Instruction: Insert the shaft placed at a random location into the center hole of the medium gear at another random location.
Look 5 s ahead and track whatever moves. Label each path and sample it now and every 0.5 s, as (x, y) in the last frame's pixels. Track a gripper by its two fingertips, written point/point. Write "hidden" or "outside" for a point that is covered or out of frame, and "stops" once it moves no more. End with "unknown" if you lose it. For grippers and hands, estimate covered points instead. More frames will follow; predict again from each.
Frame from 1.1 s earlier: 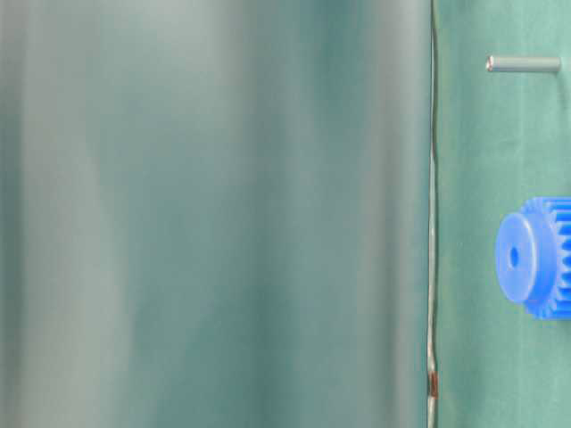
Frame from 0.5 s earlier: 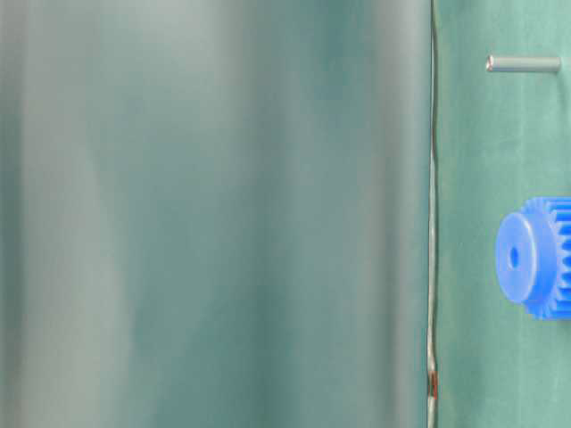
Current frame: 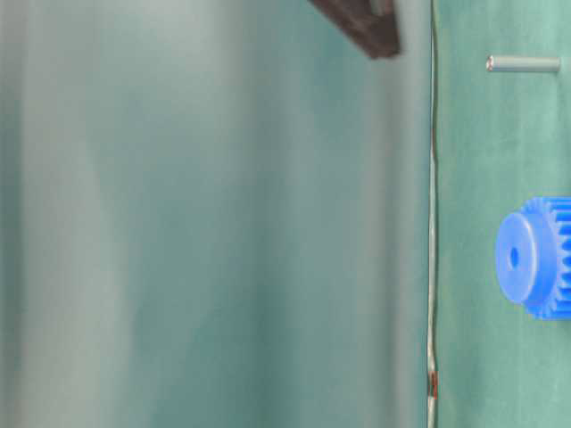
silver metal shaft: (524, 64) (524, 64) (524, 64) (503, 67) (466, 71) (430, 76) (429, 143) (439, 227) (453, 249) (468, 254) (475, 256)
black robot gripper: (394, 53)/(376, 56) (488, 75)/(460, 72) (502, 76)/(483, 74) (474, 79)/(465, 78) (438, 84)/(431, 82) (402, 88)/(396, 87) (401, 156)/(396, 153) (409, 241)/(405, 237) (423, 265)/(419, 260) (439, 272)/(433, 267) (445, 276)/(440, 271)

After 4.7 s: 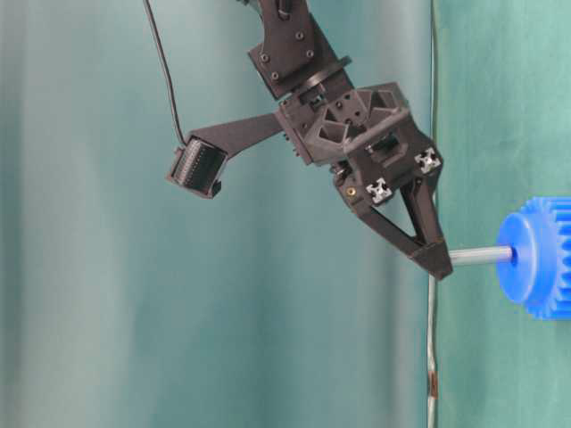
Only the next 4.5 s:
silver metal shaft: (475, 256) (476, 257) (476, 258) (477, 259) (457, 261) (480, 259) (522, 258) (540, 258) stops
black robot gripper: (445, 276)/(440, 270) (445, 276)/(440, 271) (446, 277)/(441, 272) (446, 278)/(442, 273) (427, 279)/(422, 274) (447, 277)/(442, 272) (490, 275)/(485, 269) (508, 275)/(503, 269) (475, 272)/(464, 264) (455, 270)/(440, 260)

